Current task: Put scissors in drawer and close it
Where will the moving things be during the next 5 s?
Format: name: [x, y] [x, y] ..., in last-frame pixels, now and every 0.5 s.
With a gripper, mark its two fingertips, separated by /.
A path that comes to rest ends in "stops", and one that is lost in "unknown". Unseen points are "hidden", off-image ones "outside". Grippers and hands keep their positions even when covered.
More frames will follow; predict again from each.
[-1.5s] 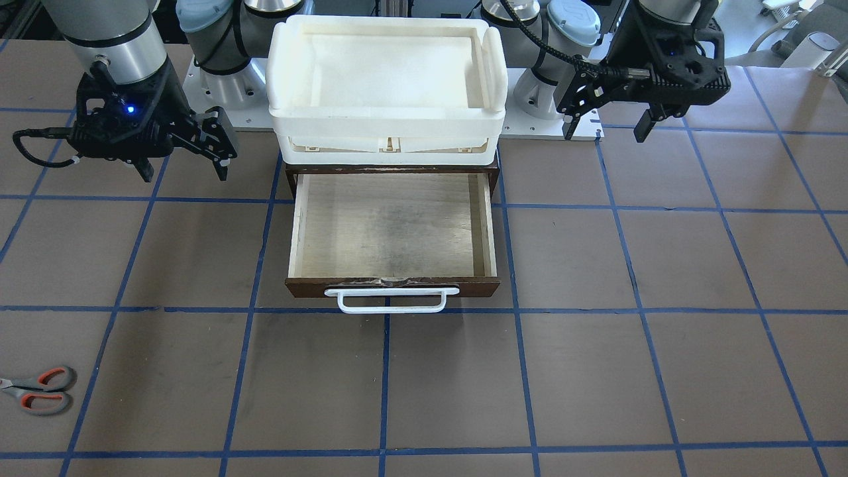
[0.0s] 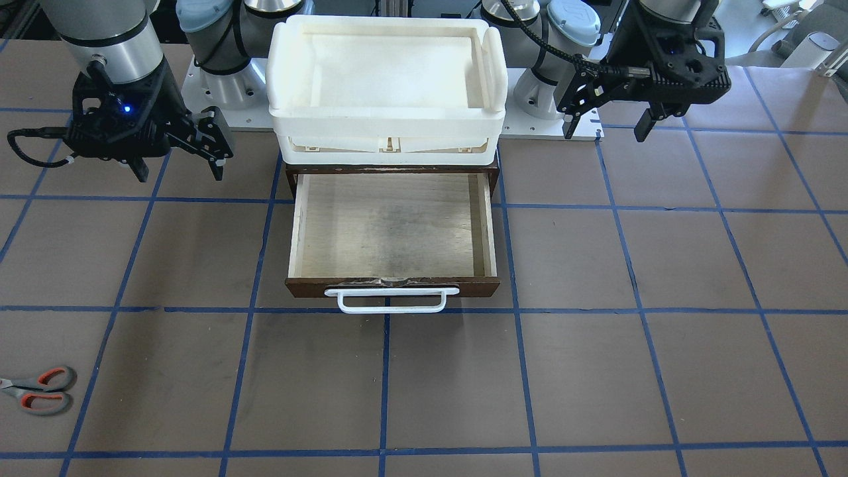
left gripper: [142, 182]/[219, 180] [108, 203]/[183, 189] [75, 224]/[148, 198] [45, 250]/[113, 216] [27, 293]/[84, 260] [9, 336]/[54, 303] [0, 366]/[36, 335] [0, 385]/[31, 355] [0, 403]/[26, 375] [0, 396]/[13, 380] [2, 387]/[8, 378]

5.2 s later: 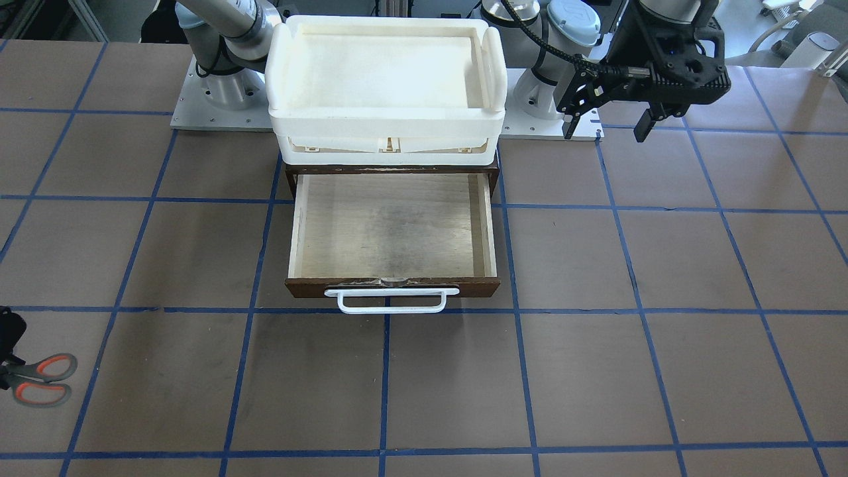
orange and grey scissors: [24, 376] [134, 321] [261, 273] [340, 249] [368, 242] [395, 236] [409, 236] stops
left gripper: [4, 382]/[13, 371] [114, 325]/[122, 314] [241, 276]/[249, 266] [322, 251]/[330, 241] [351, 243]/[358, 234] [379, 236]/[387, 226] [379, 237]/[399, 222] [340, 239]/[386, 214] [220, 170]/[301, 154] [168, 162]/[250, 158] [115, 154]/[199, 161]
right gripper: [567, 139]/[640, 142] [567, 136]/[639, 139] [565, 134]/[636, 137] [563, 134]/[635, 136] [563, 134]/[635, 136] [563, 134]/[635, 136] [565, 135]/[636, 137] [566, 140]/[638, 143] [556, 171]/[631, 175] [509, 226]/[563, 228] [462, 280]/[494, 282]

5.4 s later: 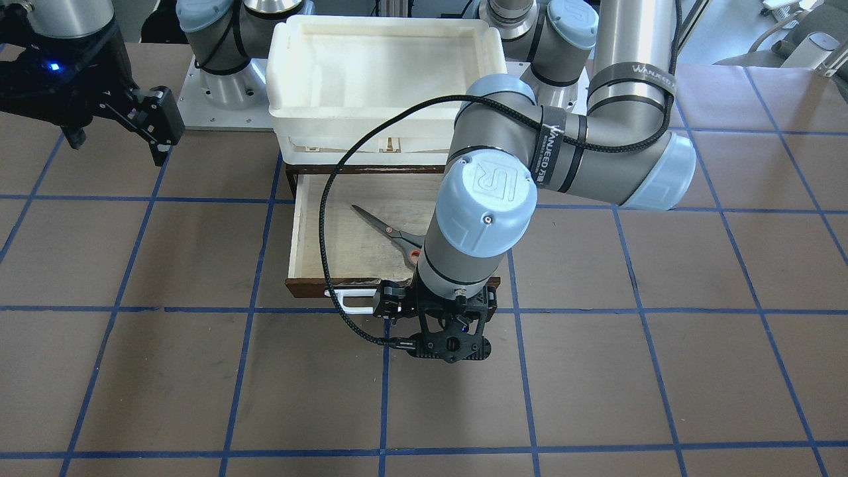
left gripper: [76, 148]/[160, 164] [108, 148]/[187, 159] [149, 142]/[223, 145] stops
right gripper: [427, 322]/[443, 322] [416, 342]/[432, 342] [409, 344]/[425, 344] [407, 330]/[423, 330] [408, 320]/[424, 320] [410, 312]/[426, 312] [411, 304]/[427, 304] [412, 306]/[428, 306] [411, 314]/[427, 314] [408, 313]/[424, 313] [407, 306]/[423, 306]

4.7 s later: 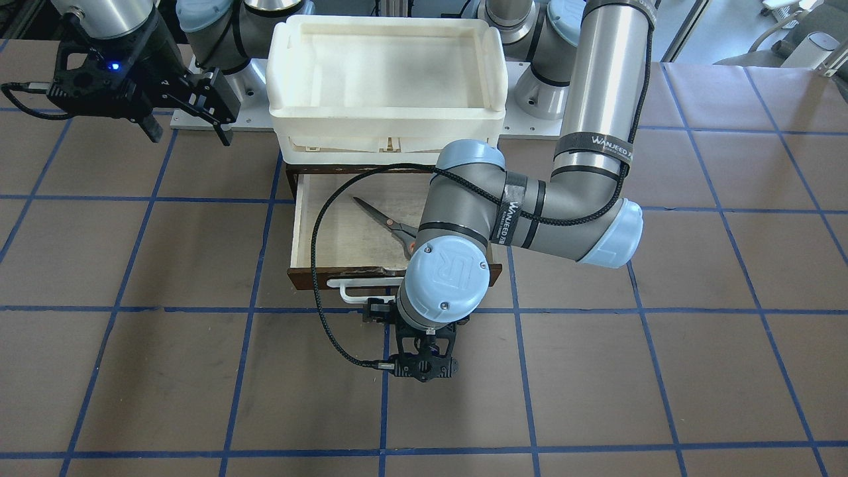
orange and grey scissors: [409, 233] [409, 229] [409, 225] [409, 220] [409, 214] [409, 209] [409, 204] [409, 200] [409, 196] stops
wooden drawer with white handle: [394, 229] [394, 224] [394, 220] [394, 214] [394, 209] [394, 204] [394, 200] [395, 196] [394, 192] stops
right gripper: [407, 311]/[423, 311] [408, 302]/[424, 302] [409, 293]/[425, 293] [410, 285]/[426, 285] [412, 276]/[427, 276] [414, 267]/[430, 267] [415, 259]/[431, 259] [416, 253]/[432, 253] stops

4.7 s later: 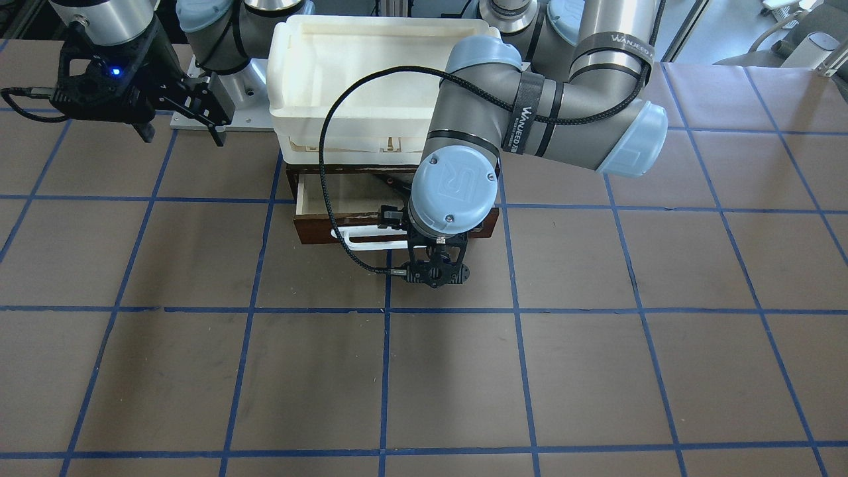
wooden drawer with white handle: [394, 187] [394, 187] [394, 187] [393, 185] [393, 178] [392, 171] [392, 164] [392, 158] stops
right gripper: [417, 240]/[433, 240] [416, 251]/[432, 251] [414, 262]/[430, 262] [414, 266]/[429, 266] [414, 249]/[430, 249] [415, 232]/[430, 232] [416, 222]/[432, 222] [417, 213]/[433, 213] [418, 208]/[434, 208] [430, 207]/[465, 209] [445, 209]/[508, 212]

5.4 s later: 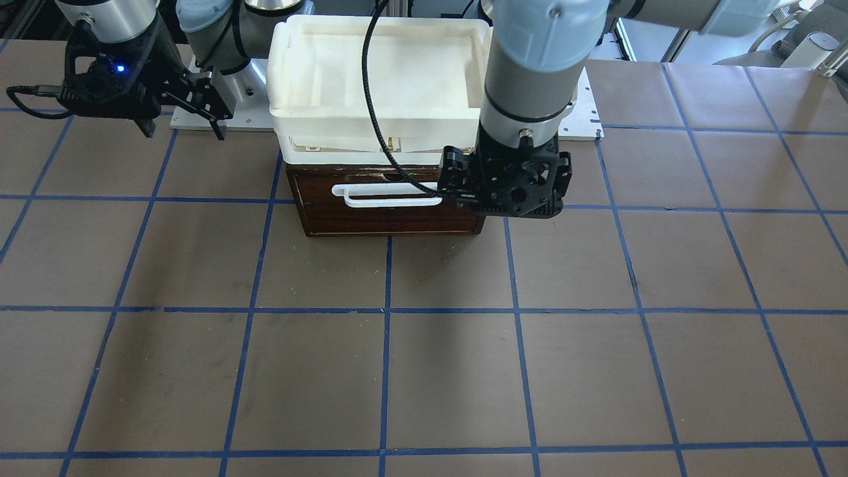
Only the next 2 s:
right gripper: [457, 209]/[541, 215] [509, 175]/[589, 178] [556, 143]/[633, 144] [553, 136]/[629, 139] [549, 129]/[625, 133]

